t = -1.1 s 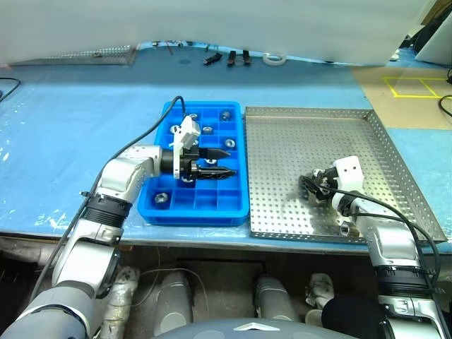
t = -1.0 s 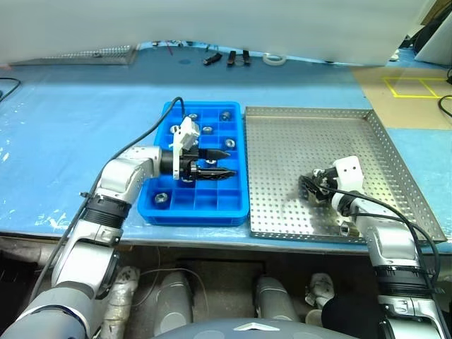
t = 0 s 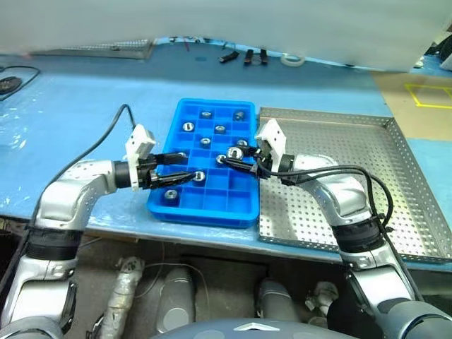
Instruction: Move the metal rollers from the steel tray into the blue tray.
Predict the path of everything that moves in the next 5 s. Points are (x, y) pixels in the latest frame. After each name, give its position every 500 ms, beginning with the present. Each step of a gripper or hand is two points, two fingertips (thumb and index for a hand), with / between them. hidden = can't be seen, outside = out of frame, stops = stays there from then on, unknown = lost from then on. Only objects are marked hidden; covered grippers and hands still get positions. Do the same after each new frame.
metal roller: (235, 153) (227, 180) (226, 196) (218, 202) (209, 203) (210, 203) (211, 203) (213, 203) (214, 203) (214, 203) (218, 202)
metal roller: hidden hidden hidden hidden hidden (261, 201) (262, 199) (265, 198) (267, 198) (267, 195) (254, 187)
left gripper: (188, 157)/(196, 175) (180, 177)/(190, 196) (187, 169)/(198, 188) (213, 166)/(220, 185) (241, 169)/(244, 189) (240, 174)/(243, 194) (231, 175)/(235, 195) (222, 174)/(227, 193) (219, 170)/(224, 190) (217, 165)/(222, 185) (206, 166)/(214, 185)
right gripper: (230, 148)/(220, 160) (221, 173)/(215, 189) (226, 168)/(221, 190) (276, 178)/(268, 203) (342, 197)/(330, 223) (355, 188)/(340, 213) (309, 183)/(298, 209) (272, 180)/(266, 207) (262, 186)/(259, 208) (261, 186)/(258, 203) (248, 179)/(247, 194)
human hand: outside outside outside outside (400, 243)/(371, 237) (405, 313)/(383, 302) outside outside outside outside outside

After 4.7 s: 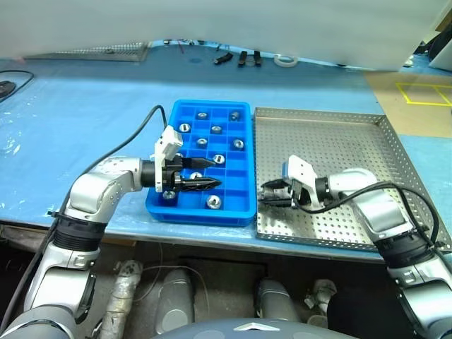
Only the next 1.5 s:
metal roller: (267, 194) (246, 182) stops
left gripper: (216, 163)/(222, 182) (200, 168)/(209, 188) (196, 168)/(206, 187) (200, 165)/(210, 184)
right gripper: (261, 186)/(258, 201) (239, 174)/(240, 189) (236, 172)/(238, 188) (237, 159)/(237, 186)

